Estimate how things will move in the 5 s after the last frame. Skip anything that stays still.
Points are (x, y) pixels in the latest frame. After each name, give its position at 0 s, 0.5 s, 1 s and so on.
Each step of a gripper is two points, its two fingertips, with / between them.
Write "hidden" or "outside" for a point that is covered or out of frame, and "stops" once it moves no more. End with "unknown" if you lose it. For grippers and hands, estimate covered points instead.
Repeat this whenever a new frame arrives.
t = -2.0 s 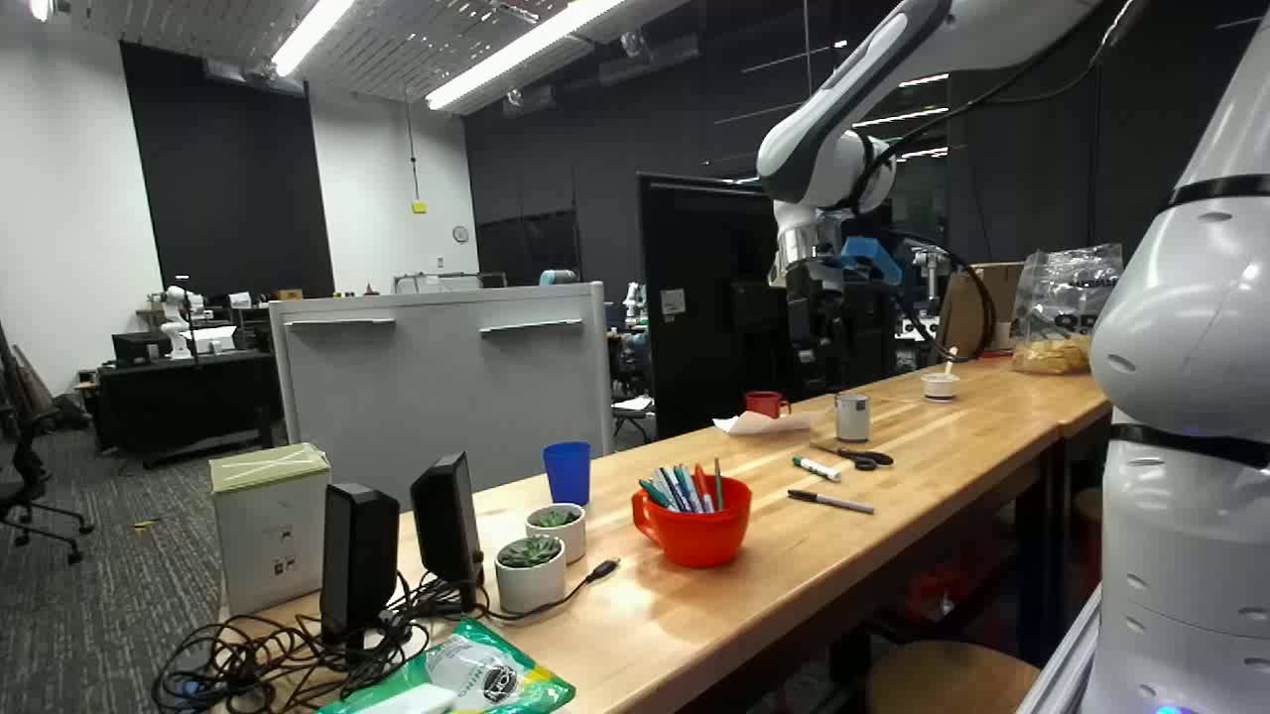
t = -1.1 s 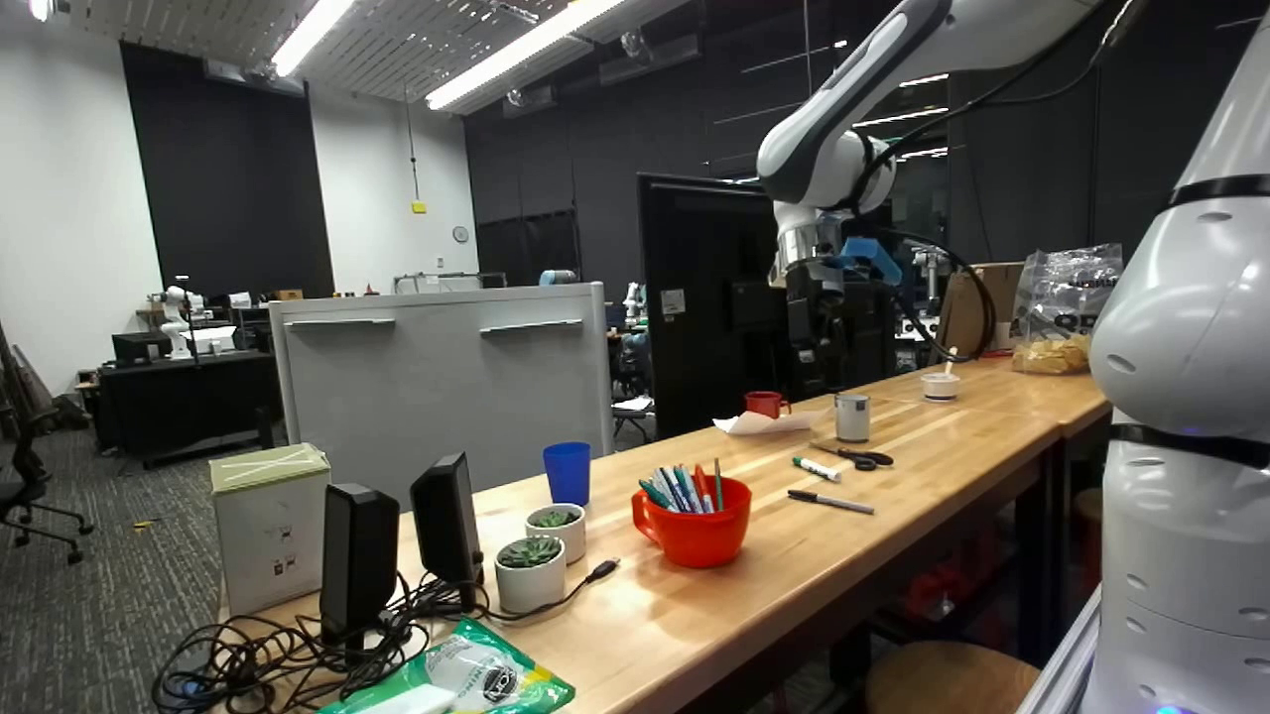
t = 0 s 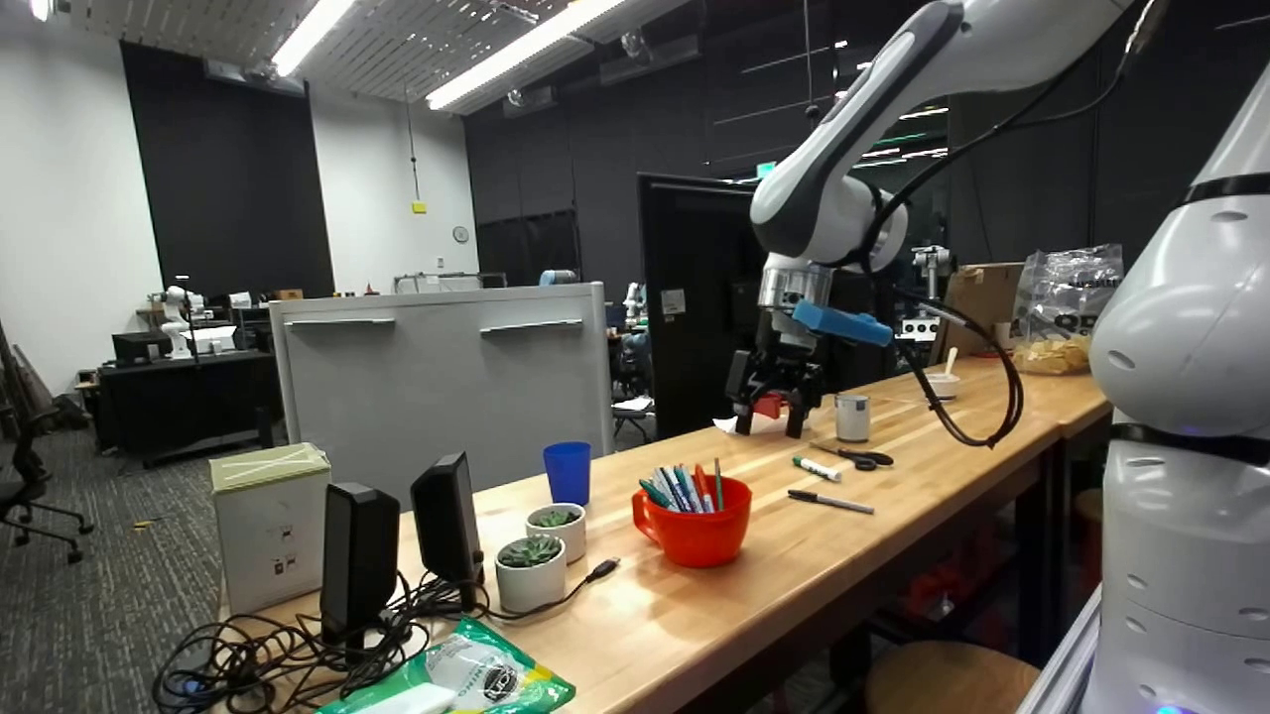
gripper: (789, 439)/(743, 437) (750, 432)/(702, 427) (730, 448)/(677, 445) (750, 460)/(697, 462) (753, 454)/(701, 458) (756, 457)/(702, 462) (759, 464)/(705, 469) (760, 463)/(706, 468) (749, 478)/(718, 480) (734, 491)/(733, 491) (729, 493)/(728, 493)

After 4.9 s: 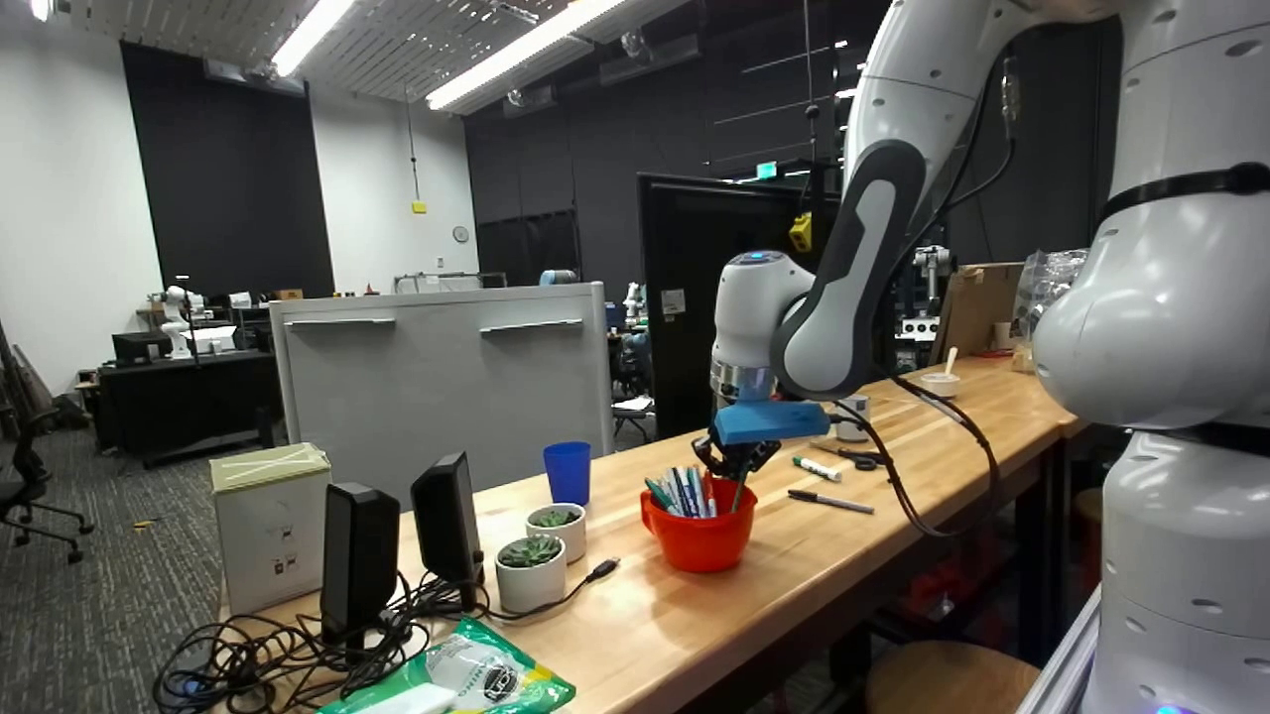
gripper: (730, 494)/(729, 494) (736, 483)/(712, 485) (763, 467)/(710, 473) (776, 467)/(715, 473) (781, 470)/(718, 477) (788, 474)/(725, 481) (790, 487)/(726, 494) (792, 487)/(728, 495) (797, 491)/(734, 501) (785, 496)/(740, 503) (763, 501)/(748, 503)

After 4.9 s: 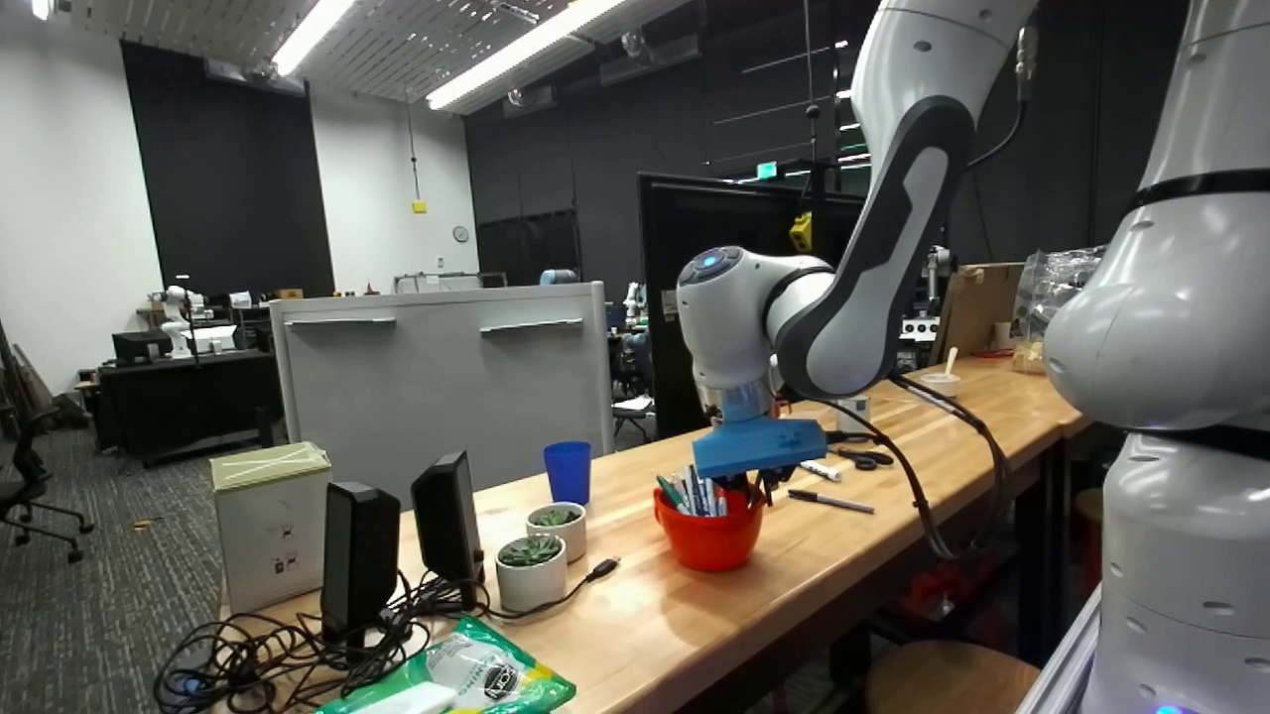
large red mug: (710, 526) (697, 527) (683, 531) (677, 522) stops
green pen: (742, 504) (732, 504) (718, 507) (711, 499) stops
blue and white marker: (702, 500) (689, 501) (680, 505) (677, 497) stops
gripper: (765, 502)/(750, 504) (747, 492)/(733, 496) (735, 500)/(721, 503) (726, 488)/(713, 491) (726, 485)/(714, 488) (724, 484)/(710, 488) (722, 485)/(710, 488) (723, 480)/(703, 486) (719, 480)/(707, 484) (717, 479)/(706, 482) (705, 479)/(694, 481)

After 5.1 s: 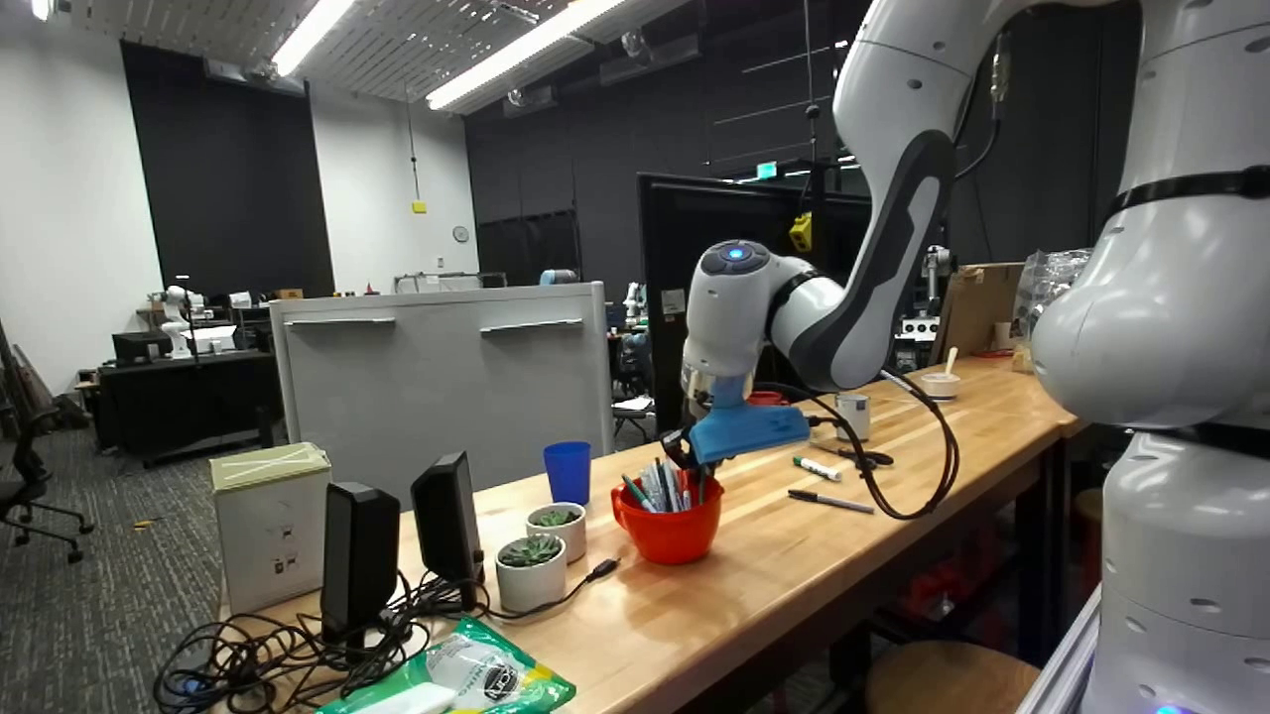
gripper: (704, 478)/(693, 480) (711, 475)/(689, 481) (702, 474)/(693, 477) (695, 473)/(686, 475) (685, 460)/(677, 462) (694, 459)/(678, 463) (703, 462)/(671, 469) (686, 475)/(684, 475) (690, 480)/(677, 482) (701, 478)/(665, 484) (685, 487)/(679, 489)

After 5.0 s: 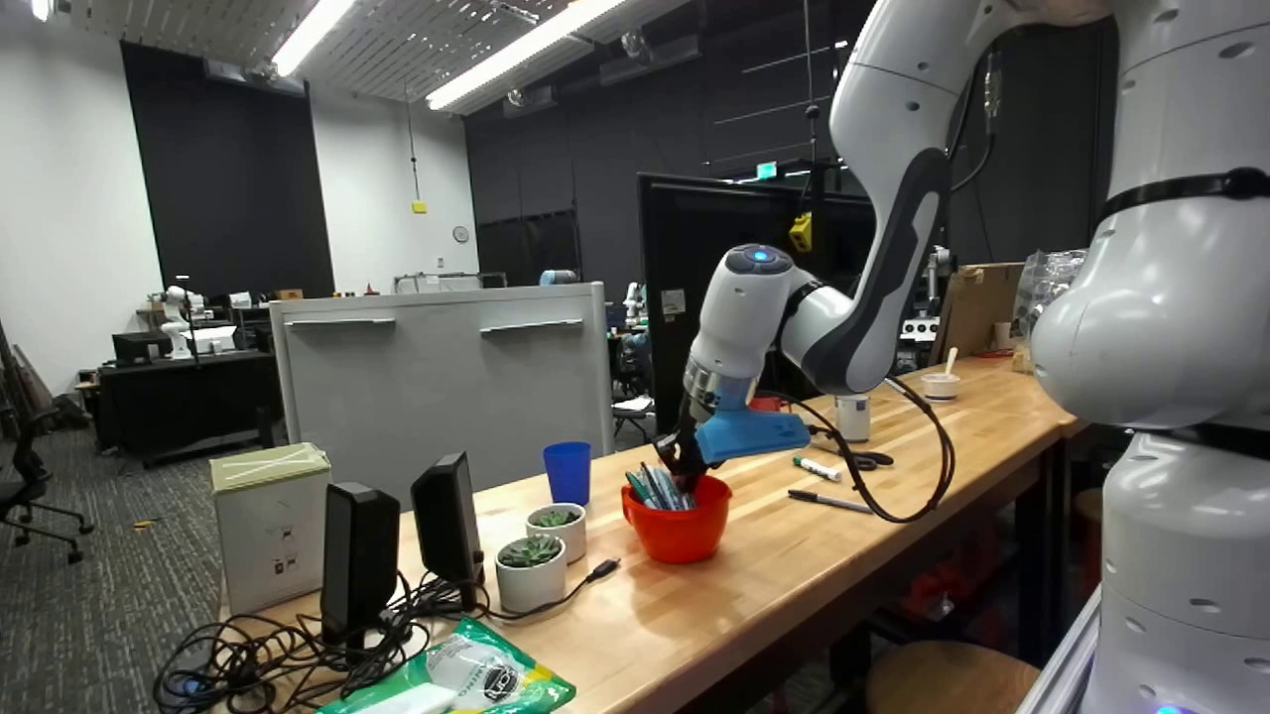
blue and white marker: (671, 496) (671, 496) (671, 496) (673, 496) (674, 496) (675, 496) (675, 496) (677, 488) (677, 478) (677, 466) (677, 485)
gripper: (685, 487)/(679, 489) (682, 489)/(681, 489) (692, 487)/(670, 491) (705, 487)/(658, 495) (696, 498)/(659, 504) (678, 500)/(668, 502) (675, 499)/(667, 500) (668, 485)/(661, 486) (666, 468)/(658, 470) (663, 450)/(656, 452) (659, 445)/(657, 445)

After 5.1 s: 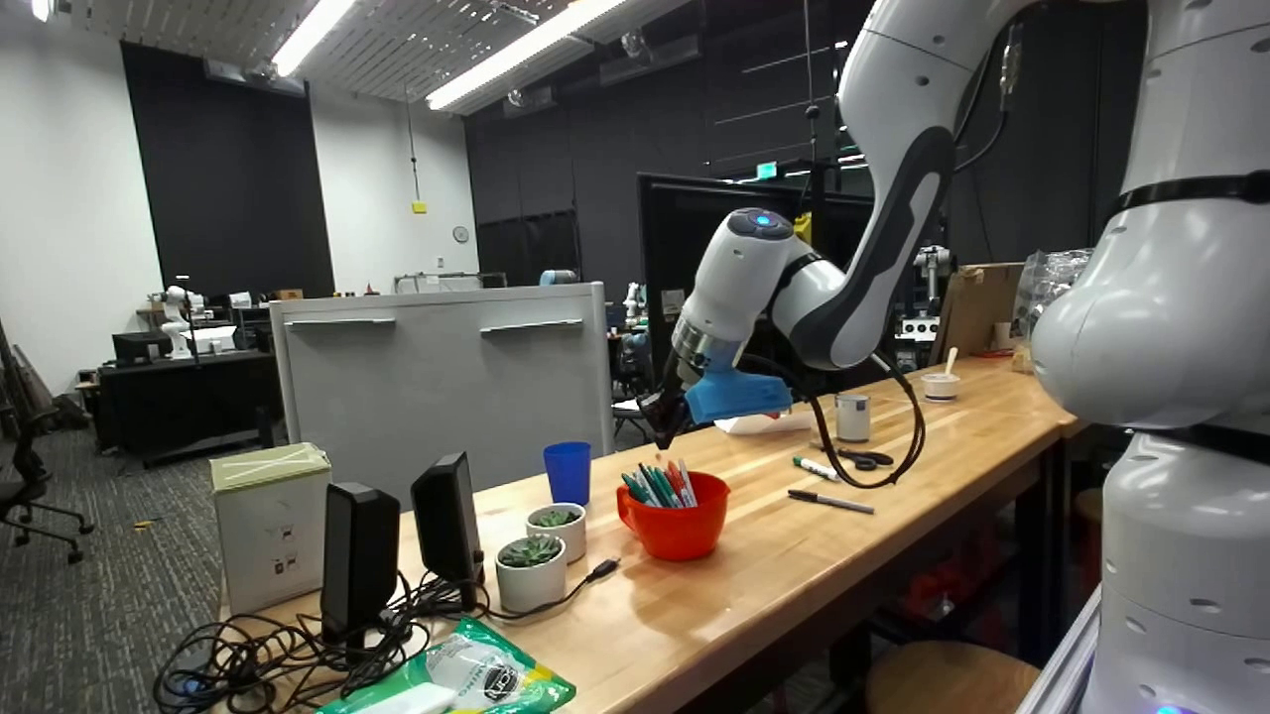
gripper: (658, 445)/(658, 445) (674, 451)/(660, 453) (696, 462)/(659, 469) (696, 480)/(665, 487) (683, 501)/(674, 503) (675, 502)/(674, 502) (668, 487)/(668, 487) (675, 477)/(657, 480) (688, 477)/(644, 485) (687, 484)/(638, 494) (669, 496)/(647, 501)

